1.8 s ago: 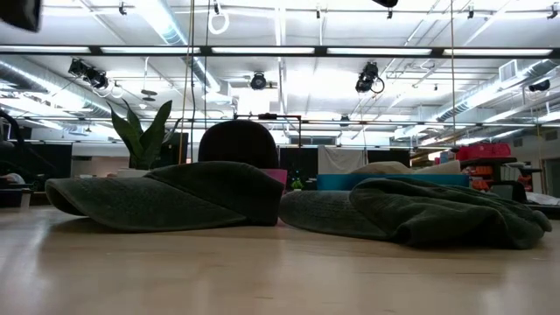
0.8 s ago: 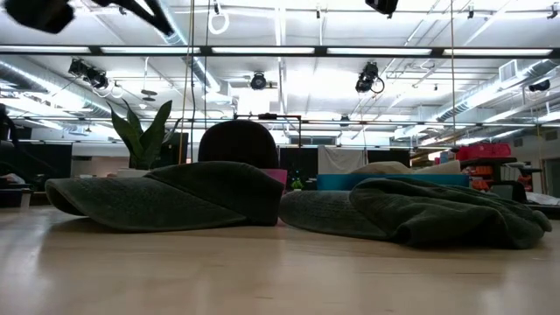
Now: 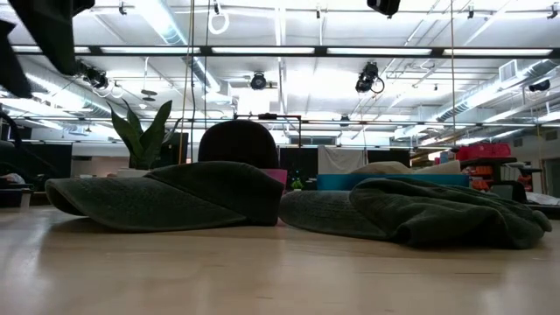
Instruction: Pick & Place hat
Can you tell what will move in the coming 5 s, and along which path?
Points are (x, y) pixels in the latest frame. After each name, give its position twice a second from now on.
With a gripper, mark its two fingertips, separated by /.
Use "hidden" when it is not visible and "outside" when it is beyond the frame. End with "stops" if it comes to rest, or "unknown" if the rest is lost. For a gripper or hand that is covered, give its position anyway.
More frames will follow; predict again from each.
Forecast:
dark green baseball cap: (170, 196) (170, 196) (170, 196) (190, 195) (204, 150) (213, 112) (209, 147) (205, 181) (204, 188) stops
robot's left gripper: (26, 95)/(68, 71) outside/(86, 132) (50, 216)/(126, 188) (101, 215)/(149, 199) (117, 203)/(118, 203) (169, 72)/(170, 71) outside outside outside outside (155, 76)/(136, 78)

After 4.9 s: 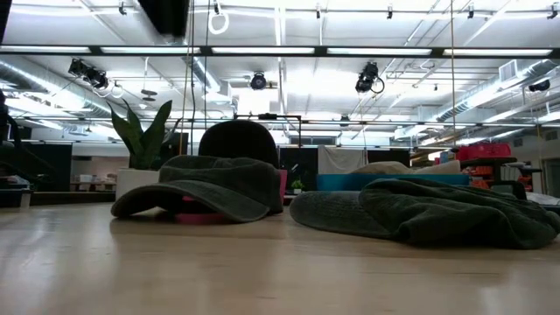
robot's left gripper: (178, 35)/(165, 32) (116, 160)/(57, 184) (137, 172)/(90, 213) (125, 164)/(76, 209) (153, 175)/(127, 212) (187, 155)/(150, 180) (178, 149)/(153, 179) (180, 180)/(162, 215) (185, 185)/(171, 222) (195, 185)/(190, 219) (199, 189)/(202, 219)

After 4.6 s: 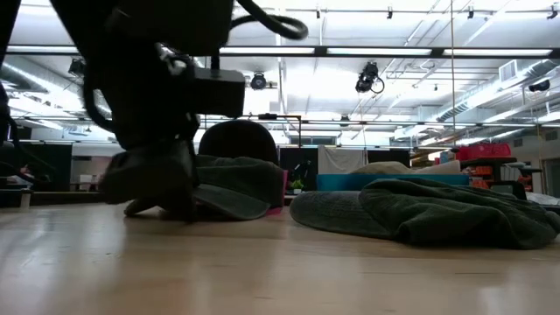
dark green baseball cap: (209, 187) (212, 187) (205, 188) (200, 188) (200, 188) (200, 188) (200, 188) (200, 188) (196, 188) (189, 188) (228, 150)
crumpled dark green baseball cap: (427, 214) (427, 214) (427, 214) (427, 214) (427, 214) (427, 214) (427, 214) (427, 214) (427, 214) (427, 214) (446, 214)
robot's left gripper: (197, 186)/(195, 218) (198, 190)/(201, 220) (197, 205)/(197, 206) (225, 140)/(225, 140) (149, 140)/(127, 153) (128, 175)/(83, 224) (172, 171)/(153, 221) (172, 171)/(154, 218) (159, 188)/(143, 219) (134, 187)/(132, 190) (138, 125)/(137, 126)

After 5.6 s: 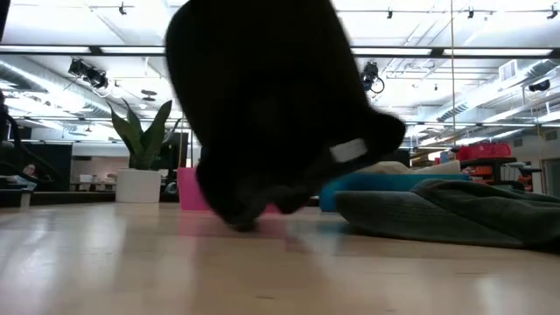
dark green baseball cap: (275, 103) (352, 57) (296, 7) (248, 92) (234, 109) (219, 125) (205, 142) (213, 155) (202, 156) (235, 141) (235, 153)
pink plastic bin: (232, 190) (232, 190) (232, 190) (232, 190) (225, 190) (219, 189) (213, 189) (223, 190) (214, 189) (226, 190) (227, 190)
black baseball cap: hidden (240, 163) (240, 163) (240, 163) (234, 163) (229, 163) (224, 164) (232, 164) (223, 164) hidden hidden
robot's left gripper: (215, 22)/(214, 22) outside outside (215, 26)/(215, 26) (221, 47)/(221, 47) (196, 93)/(196, 93) (200, 100)/(199, 100) (212, 117)/(212, 118) (203, 120)/(202, 120) (229, 94)/(229, 94) (227, 112)/(227, 112)

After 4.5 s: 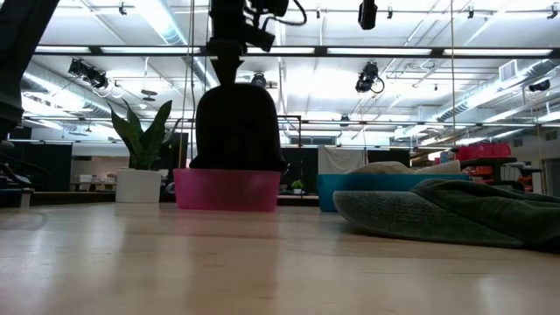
dark green baseball cap: (237, 140) (234, 154) (234, 160) (234, 166) (231, 166) (221, 176) stops
crumpled dark green baseball cap: (469, 215) (469, 215) (469, 215) (469, 215) (469, 215) (469, 215) (469, 215) (469, 215) (469, 215) (467, 216) (452, 193)
robot's left gripper: (229, 96)/(229, 96) (227, 114)/(227, 114) (231, 138)/(231, 138) (230, 138)/(230, 141) (225, 122)/(226, 130) (217, 82)/(221, 87) (225, 47)/(233, 41) (233, 35)/(238, 26) (236, 28)/(240, 18) stops
robot's right gripper: outside outside outside outside outside outside (418, 68)/(419, 69) (496, 77)/(522, 92) (538, 161)/(537, 181) (550, 240)/(541, 240) (526, 167)/(526, 168)

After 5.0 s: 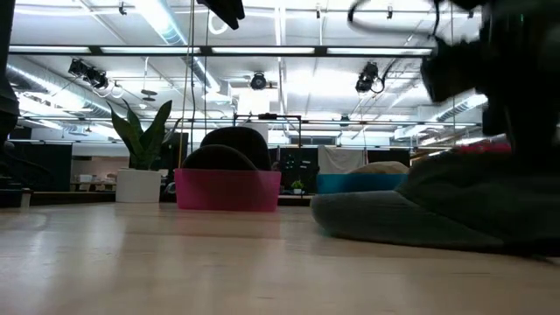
crumpled dark green baseball cap: (458, 206) (367, 13) hidden hidden hidden hidden hidden (238, 42) (237, 75) (239, 87) (261, 37)
robot's left gripper: (236, 28)/(241, 18) (239, 26)/(241, 17) outside outside outside outside outside outside (197, 40)/(197, 40) (212, 63)/(211, 63) (209, 29)/(209, 29)
robot's right gripper: (532, 180)/(531, 181) outside outside outside outside outside outside outside outside outside outside

